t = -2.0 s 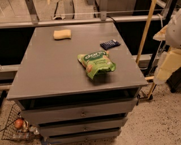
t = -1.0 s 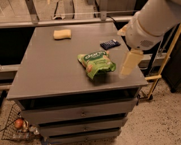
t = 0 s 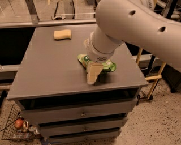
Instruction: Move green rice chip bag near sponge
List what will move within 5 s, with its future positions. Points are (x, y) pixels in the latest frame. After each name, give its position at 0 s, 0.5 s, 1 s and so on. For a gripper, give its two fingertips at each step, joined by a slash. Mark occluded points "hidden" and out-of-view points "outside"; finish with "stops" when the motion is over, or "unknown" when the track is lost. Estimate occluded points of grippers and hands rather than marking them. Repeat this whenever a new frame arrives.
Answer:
green rice chip bag: (97, 63) (98, 63) (98, 63) (99, 61) (98, 59) (98, 58) (100, 57) (101, 52) (101, 46) (101, 38) (99, 27)
robot gripper with yellow fingers: (90, 83)/(85, 43) (96, 80)/(92, 43) (102, 78)/(100, 42) (105, 75)/(103, 45) (105, 69)/(104, 52) (104, 63)/(104, 56) (105, 56)/(105, 52) (105, 50)/(106, 46) (105, 44)/(105, 40) (104, 36)/(104, 33) (101, 27)/(101, 24)

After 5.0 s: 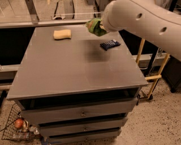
green rice chip bag: (99, 27) (91, 23) (85, 22) (79, 24) (74, 27) (73, 28) (71, 29) (72, 30) (73, 32) stops
yellow sponge: (62, 35) (62, 35) (62, 35) (62, 35) (62, 35) (61, 34) (60, 34) (60, 34) (59, 32) stops
robot gripper with yellow fingers: (101, 27)/(101, 24) (92, 24)/(93, 21) (85, 24)/(86, 20) (80, 24)/(80, 21) (74, 27)/(75, 24) (73, 28)/(73, 25) (72, 29)/(72, 26) (71, 32)/(72, 22) (70, 39)/(73, 13) (72, 41)/(76, 9) (76, 40)/(82, 5)

